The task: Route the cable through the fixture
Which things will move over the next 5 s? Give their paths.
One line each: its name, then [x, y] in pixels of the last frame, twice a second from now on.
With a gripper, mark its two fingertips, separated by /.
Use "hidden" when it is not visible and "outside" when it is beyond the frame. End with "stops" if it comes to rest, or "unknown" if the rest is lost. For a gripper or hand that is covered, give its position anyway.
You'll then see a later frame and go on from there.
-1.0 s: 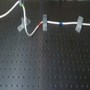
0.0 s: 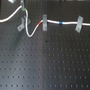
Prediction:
robot gripper: [23, 11]/[24, 9] [21, 11]/[22, 9] [19, 11]/[20, 9] [19, 12]/[20, 10] [21, 13]/[21, 11] [21, 13]/[22, 11] [21, 13]/[21, 11] [20, 15]/[19, 13] [20, 17]/[20, 15] [21, 19]/[20, 16] [19, 20]/[19, 17]

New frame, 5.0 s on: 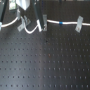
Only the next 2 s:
robot gripper: [19, 20]/[19, 17] [17, 20]/[17, 18] [16, 20]/[17, 17] [15, 15]/[16, 13] [15, 13]/[15, 11]

